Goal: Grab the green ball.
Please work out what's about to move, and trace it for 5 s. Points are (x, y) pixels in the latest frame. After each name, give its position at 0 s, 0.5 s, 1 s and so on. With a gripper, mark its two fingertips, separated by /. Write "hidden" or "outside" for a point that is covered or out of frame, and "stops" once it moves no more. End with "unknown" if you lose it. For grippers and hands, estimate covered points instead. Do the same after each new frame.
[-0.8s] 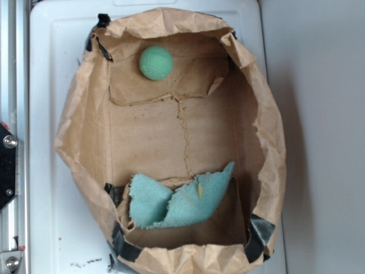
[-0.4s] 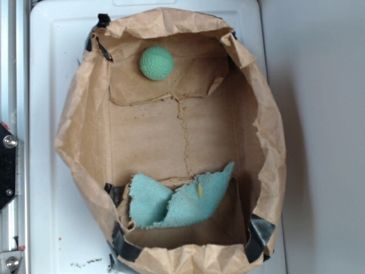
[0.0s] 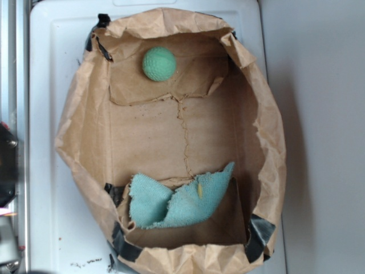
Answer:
black gripper: outside outside (182, 161)/(134, 113) (203, 145)/(154, 106) (205, 138)/(158, 102) (205, 136)/(159, 100) (203, 130)/(157, 95) (198, 114)/(152, 82) (206, 100)/(157, 69) (204, 89)/(153, 61) (197, 80)/(143, 57)

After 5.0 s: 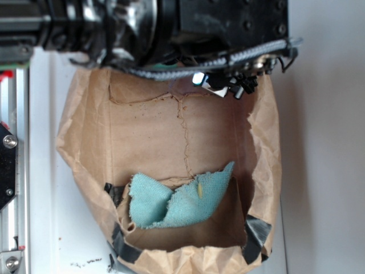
green ball: (160, 64) hidden hidden hidden hidden hidden hidden hidden hidden (175, 74) (176, 83)
black gripper: (197, 80)/(143, 57) (195, 76)/(139, 59) (193, 72)/(134, 61) (194, 68)/(134, 63) (194, 67)/(136, 63) (191, 66)/(137, 61) (190, 68)/(141, 59) (188, 71)/(145, 56) (184, 69)/(150, 56) (188, 75)/(158, 63) (186, 93)/(163, 74)

